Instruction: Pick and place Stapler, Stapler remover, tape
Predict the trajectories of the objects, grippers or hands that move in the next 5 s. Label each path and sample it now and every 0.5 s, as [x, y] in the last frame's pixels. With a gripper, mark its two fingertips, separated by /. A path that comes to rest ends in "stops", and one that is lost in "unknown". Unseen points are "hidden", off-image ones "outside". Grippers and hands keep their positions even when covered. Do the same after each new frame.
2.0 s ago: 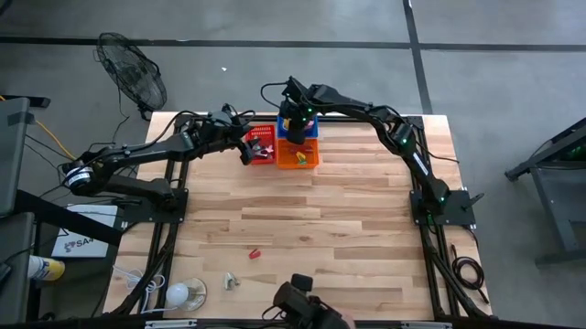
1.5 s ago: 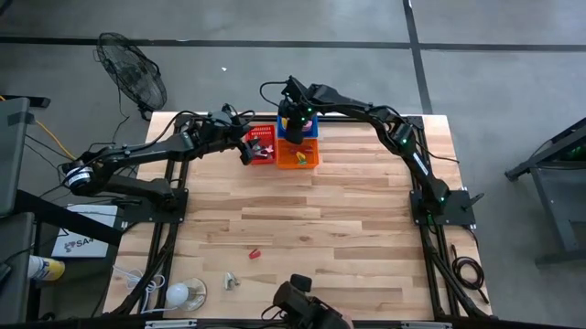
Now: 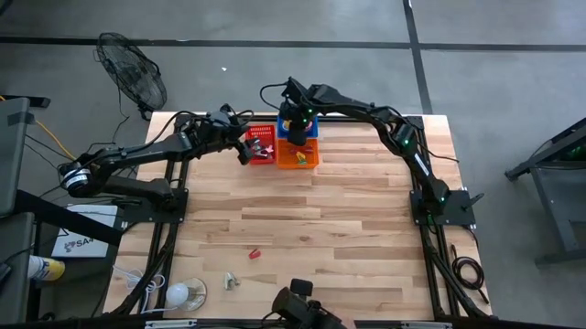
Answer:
robot's left gripper: [250, 128]/[257, 138] [250, 129]/[256, 139] [250, 129]/[256, 139] [250, 129]/[256, 139] [243, 133]/[249, 144] [233, 148]/[239, 158] [232, 159]/[237, 170] [228, 166]/[232, 177] [229, 173]/[233, 185] [234, 172]/[239, 184] [241, 196]/[244, 207]
robot's right gripper: [290, 131]/[290, 129] [292, 131]/[292, 128] [292, 132]/[294, 126] [293, 126]/[294, 118] [297, 140]/[298, 132] [288, 163]/[288, 155] [280, 212]/[277, 204] [274, 241]/[268, 231] [263, 257]/[255, 240] [268, 246]/[262, 228] [306, 215]/[305, 196]

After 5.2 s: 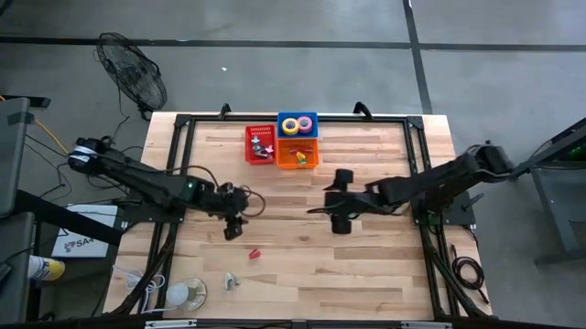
small red stapler: [255, 253] [255, 253] [255, 253] [255, 254] [255, 255] [255, 256] [255, 256] hidden hidden [272, 244] [290, 233]
robot's left gripper: [245, 209]/[248, 221] [243, 232]/[246, 244] [248, 243]/[251, 255] [251, 252]/[255, 264] [247, 248]/[246, 261] [250, 243]/[247, 256] [252, 244]/[249, 257] [255, 248]/[253, 256] [256, 248]/[253, 256] [257, 251]/[255, 254] [292, 228]/[292, 232]
robot's right gripper: [321, 210]/[322, 192] [331, 220]/[331, 202] [329, 220]/[330, 202] [329, 221]/[329, 203] [329, 223]/[329, 204] [329, 225]/[329, 206] [329, 225]/[329, 207] [330, 226]/[329, 208] [330, 226]/[329, 208] [331, 226]/[330, 209] [326, 226]/[325, 207]

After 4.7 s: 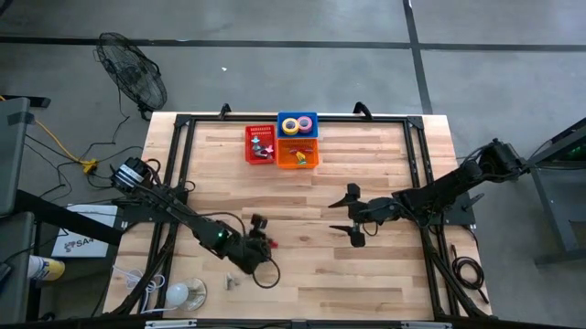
small red stapler: [272, 244] [300, 227] [313, 216] [315, 214] [316, 214] [316, 214] [316, 214] [315, 202] [314, 188] [309, 150] [303, 148]
robot's left gripper: [271, 241]/[270, 245] [302, 221]/[302, 225] [315, 209]/[315, 214] [316, 209]/[316, 214] [316, 210]/[316, 215] [316, 210]/[316, 215] [316, 210]/[316, 215] [314, 204]/[316, 212] [288, 188]/[291, 195] [272, 192]/[274, 199] [263, 192]/[266, 199]
robot's right gripper: [329, 227]/[329, 209] [325, 227]/[323, 207] [322, 228]/[320, 207] [316, 226]/[313, 204] [314, 225]/[312, 208] [314, 221]/[312, 211] [313, 218]/[312, 214] [313, 218]/[312, 213] [310, 193]/[310, 188] [312, 155]/[313, 151] [300, 149]/[301, 146]

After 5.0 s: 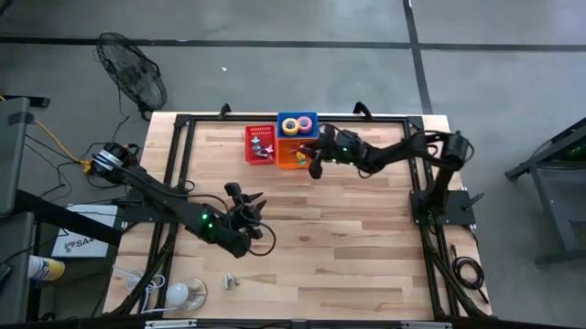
small red stapler: [303, 148] [301, 150] hidden [309, 161] stops
robot's left gripper: [263, 192]/[266, 199] [251, 196]/[254, 202] [249, 205]/[252, 211] [245, 232]/[245, 240] [233, 244]/[229, 257] [224, 256]/[215, 272] [231, 265]/[220, 276] [238, 275]/[227, 285] [241, 279]/[230, 288] [245, 281]/[233, 289] [252, 284]/[240, 292]
robot's right gripper: [300, 149]/[301, 146] [297, 150]/[299, 147] [300, 155]/[303, 150] [301, 162]/[304, 153] [306, 169]/[307, 156] [317, 194]/[316, 180] [318, 207]/[316, 193] [320, 213]/[318, 199] stops

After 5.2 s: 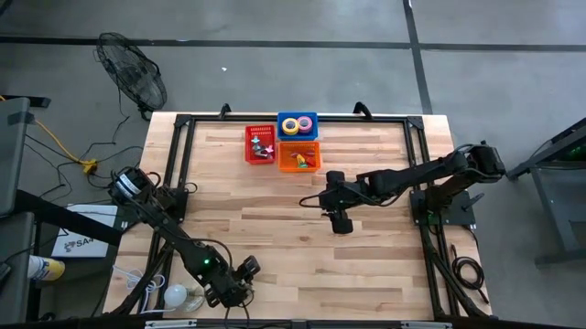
grey staple remover: hidden hidden [266, 264] [269, 210] [272, 156] [269, 150] [266, 143] [263, 140] stops
robot's left gripper: [252, 284]/[242, 292] [250, 285]/[246, 288] [265, 260]/[264, 263] [276, 207]/[277, 209] [272, 159]/[273, 162] [262, 141]/[266, 144] [258, 135]/[263, 138] [258, 133]/[267, 139] [255, 134]/[266, 142] [249, 149]/[260, 160] [247, 177]/[250, 192]
robot's right gripper: [322, 215]/[321, 201] [322, 215]/[321, 201] [322, 215]/[321, 201] [322, 213]/[321, 198] [320, 206]/[320, 192] [320, 198]/[321, 184] [321, 194]/[322, 180] [322, 190]/[323, 176] [324, 188]/[326, 174] [338, 186]/[342, 172] [359, 182]/[361, 169]

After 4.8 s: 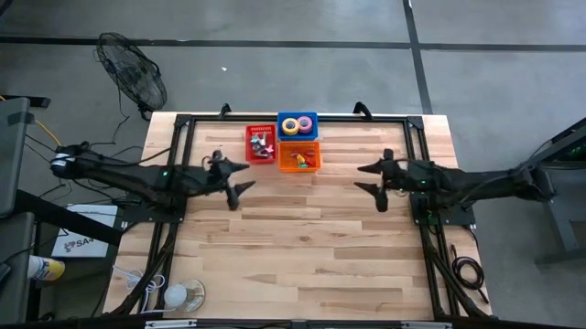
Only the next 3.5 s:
robot's left gripper: [250, 165]/[256, 180] [241, 182]/[244, 198] [239, 189]/[239, 206] [235, 187]/[235, 203] [230, 193]/[228, 210] stops
robot's right gripper: [352, 183]/[355, 170] [361, 184]/[362, 171] [362, 184]/[362, 171] [364, 187]/[363, 174] [369, 196]/[366, 183] [369, 198]/[367, 184] [368, 191]/[367, 178] [368, 191]/[367, 178]

